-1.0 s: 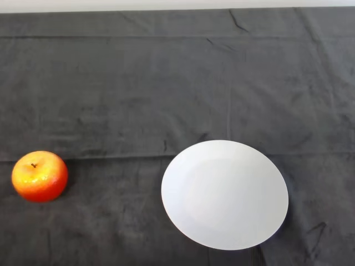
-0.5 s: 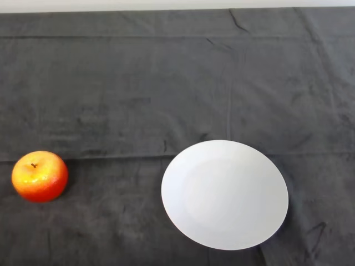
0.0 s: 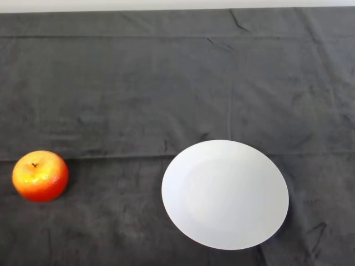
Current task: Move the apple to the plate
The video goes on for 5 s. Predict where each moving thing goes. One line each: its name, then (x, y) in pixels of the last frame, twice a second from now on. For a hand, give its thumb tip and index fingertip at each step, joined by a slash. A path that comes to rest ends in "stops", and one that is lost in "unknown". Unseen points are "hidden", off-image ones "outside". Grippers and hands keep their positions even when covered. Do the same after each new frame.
red and yellow apple: (40, 176) (40, 176) (54, 173) (65, 173) (67, 173) (70, 173) (83, 160) (115, 151) (153, 157) (198, 161) (211, 182)
black robot hand: outside (38, 157)/(0, 105) (85, 188)/(16, 112) (95, 194)/(39, 114) (95, 184)/(54, 116) (99, 186)/(87, 137) (113, 173)/(101, 125) (147, 166)/(132, 115) (185, 175)/(172, 121) (229, 185)/(223, 128) (239, 208)/(240, 152)

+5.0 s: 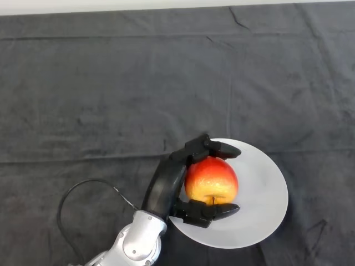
red and yellow apple: (211, 182) (223, 181) (251, 159) (252, 162) (247, 165) (252, 163) stops
black robot hand: (239, 208)/(240, 152) (244, 215)/(236, 129) (242, 221)/(208, 103) (220, 212)/(186, 97) (179, 175)/(128, 63) (125, 154)/(43, 51) (67, 141)/(0, 53) (1, 138)/(0, 69) outside outside outside

